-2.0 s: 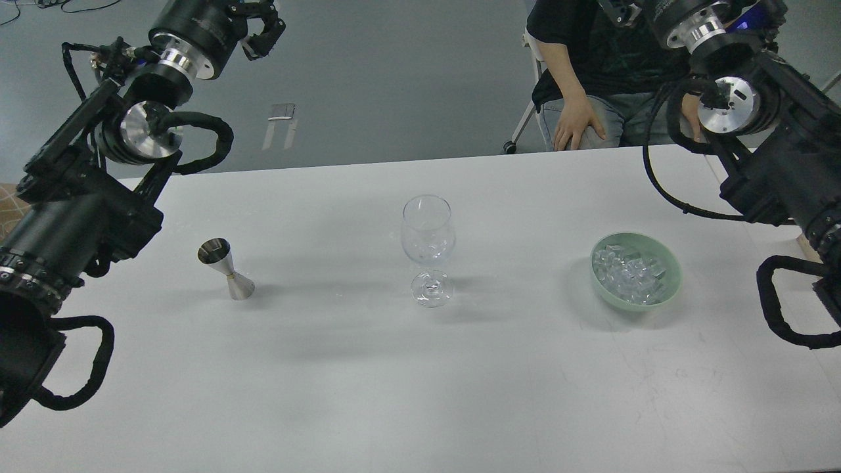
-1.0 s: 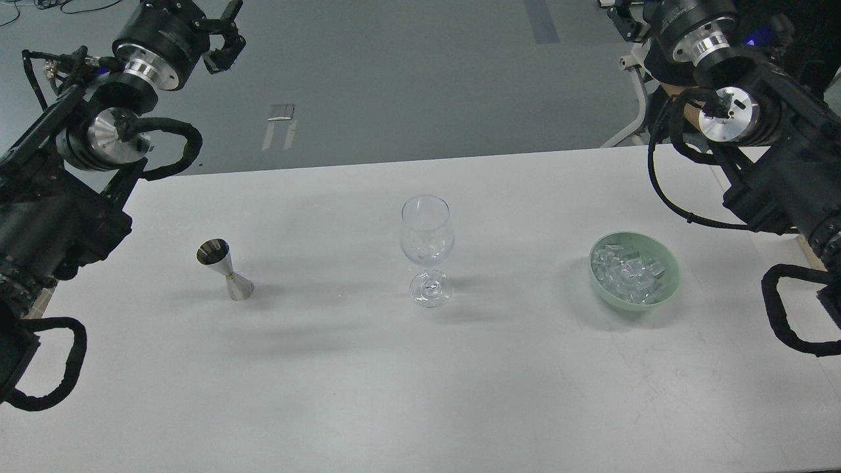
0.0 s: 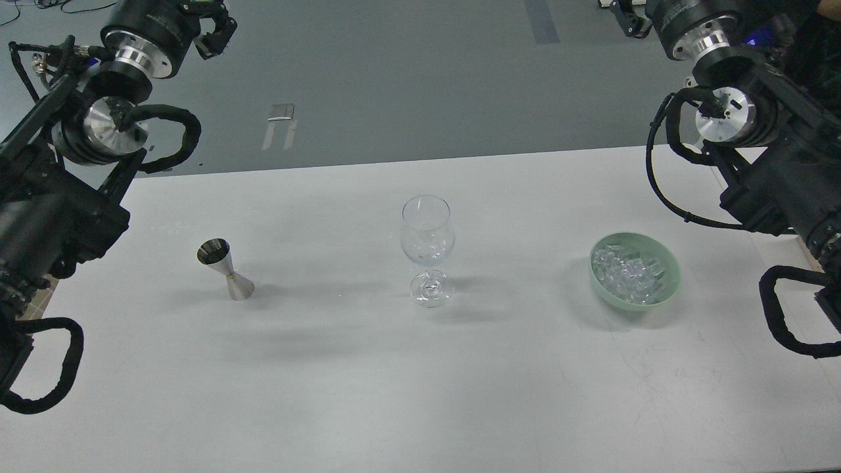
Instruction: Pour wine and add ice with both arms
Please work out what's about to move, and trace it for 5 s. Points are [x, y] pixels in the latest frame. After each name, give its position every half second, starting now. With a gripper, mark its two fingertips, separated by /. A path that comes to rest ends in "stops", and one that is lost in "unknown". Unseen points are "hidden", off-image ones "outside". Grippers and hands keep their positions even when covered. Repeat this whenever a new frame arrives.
robot's left gripper: outside outside outside [38, 32]/[126, 75] [51, 202]/[131, 218] [101, 262]/[173, 274] [157, 282]/[220, 293] [189, 278]/[248, 285] [210, 260]/[259, 267] [221, 257]/[254, 262] [232, 254]/[247, 256]
robot's right gripper: outside outside outside outside outside outside/[624, 4] stops

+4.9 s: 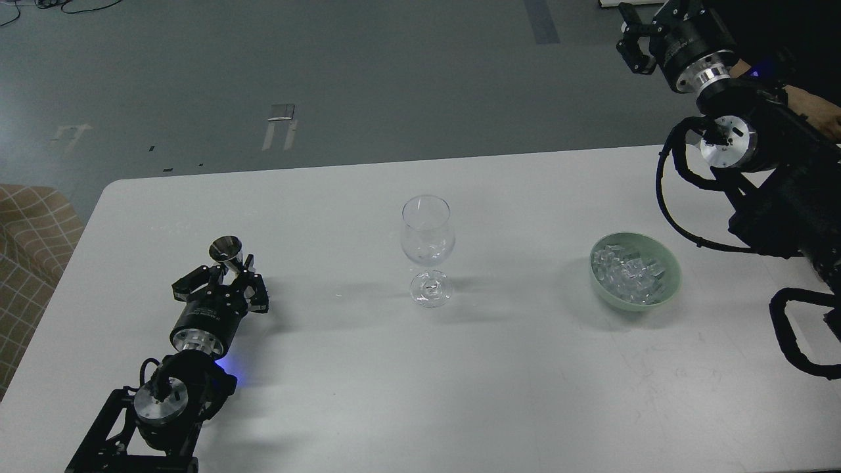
steel jigger: [233, 265] [235, 256] [234, 227] [274, 202] [317, 191] [348, 184] [362, 177] [371, 182] [372, 185] [378, 182] [380, 179]
robot's left gripper: [231, 255]/[247, 257] [236, 250]/[242, 251] [239, 220]/[239, 220] [275, 191]/[276, 192] [327, 180]/[327, 180] [367, 172]/[367, 172] [378, 163]/[378, 163] [385, 171]/[385, 171] [380, 173]/[380, 173] [387, 167]/[387, 167] [384, 167]/[384, 168]

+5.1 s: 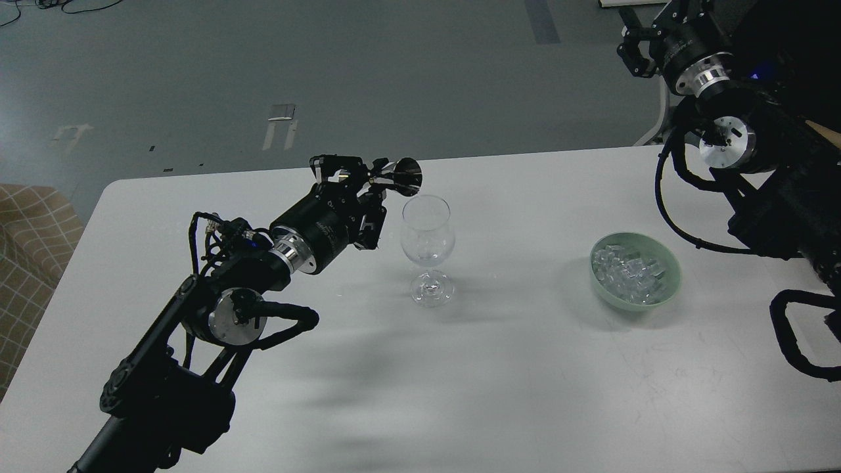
steel jigger: [380, 179] [378, 172] [376, 167] [377, 165] [377, 157] [376, 155] [325, 133] [274, 189] [233, 253] [227, 267] [220, 276]
robot's left gripper: [386, 166]/[386, 167] [389, 161]/[389, 161] [384, 154]/[384, 154] [381, 149]/[381, 149] [383, 139]/[383, 140] [383, 137]/[383, 137] [334, 115]/[335, 117] [248, 186]/[252, 188] [234, 241]/[239, 244] [220, 257]/[236, 264] [209, 257]/[244, 272]

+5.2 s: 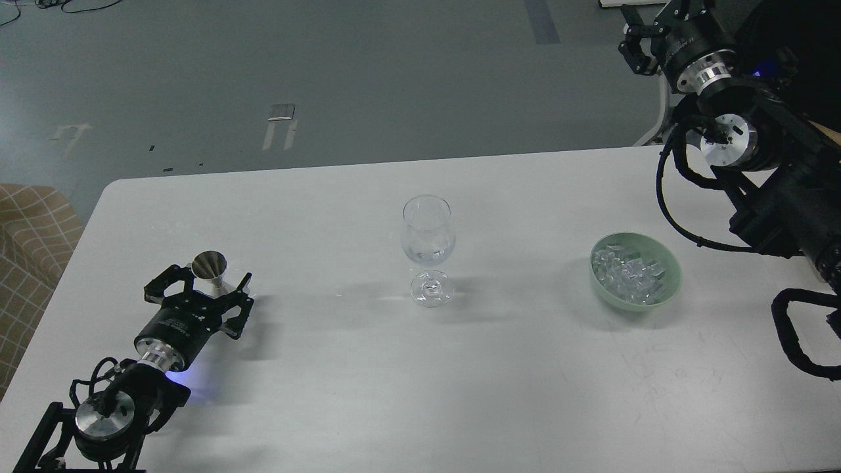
robot's left gripper: [206, 257]/[247, 275] [203, 257]/[247, 277] [192, 257]/[243, 280] [173, 264]/[225, 288] [147, 303]/[199, 330] outside/[43, 237] outside/[52, 70] [75, 12]/[143, 59] [90, 13]/[157, 59] [89, 19]/[156, 64] [91, 20]/[158, 66]
robot's right gripper: outside/[628, 8] outside/[628, 8] outside/[626, 8] outside/[628, 7] outside/[632, 7] outside/[634, 4] outside/[645, 22] [708, 115]/[747, 123] [658, 242]/[700, 225] [640, 259]/[668, 248] [638, 269]/[663, 259]

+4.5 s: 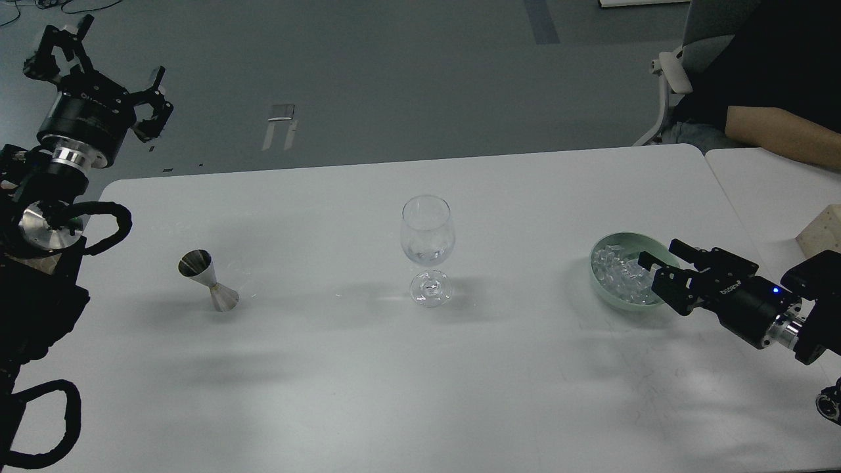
clear ice cube: [627, 273] [627, 273] [627, 273] [627, 273] [627, 273] [627, 273] [631, 262] [642, 224] [551, 183] [468, 161] [432, 193]
robot's right gripper: [641, 261]/[667, 250] [637, 269]/[662, 260] [628, 269]/[652, 261] [627, 266]/[649, 258] [620, 269]/[640, 263] [621, 269]/[634, 265] [624, 269]/[632, 266] [637, 222]/[640, 221] [574, 128]/[577, 126] [448, 162]/[451, 158] [425, 194]/[428, 190]

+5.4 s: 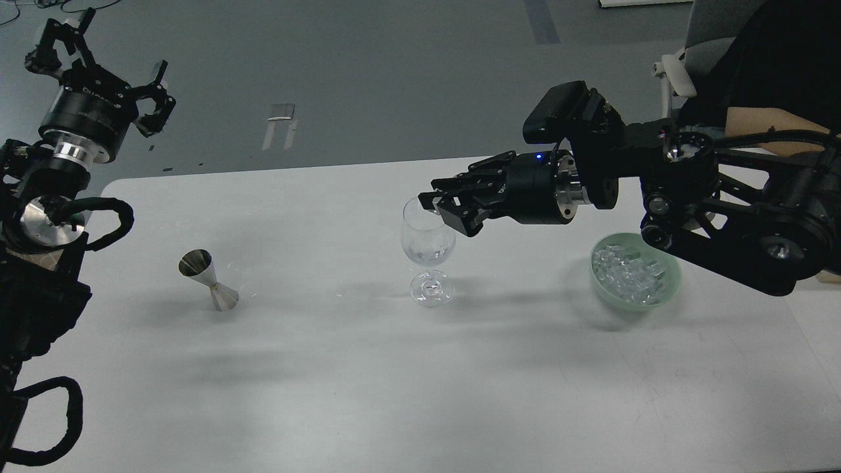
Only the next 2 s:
clear ice cube: [432, 208] [427, 240] [428, 250] stops
robot's left gripper: [91, 13]/[158, 59] [91, 13]/[158, 59] [91, 10]/[158, 57] outside/[203, 34] [202, 20]/[253, 69]
robot's right gripper: [425, 205]/[433, 196] [419, 209]/[438, 188] [432, 84]/[476, 66] outside outside

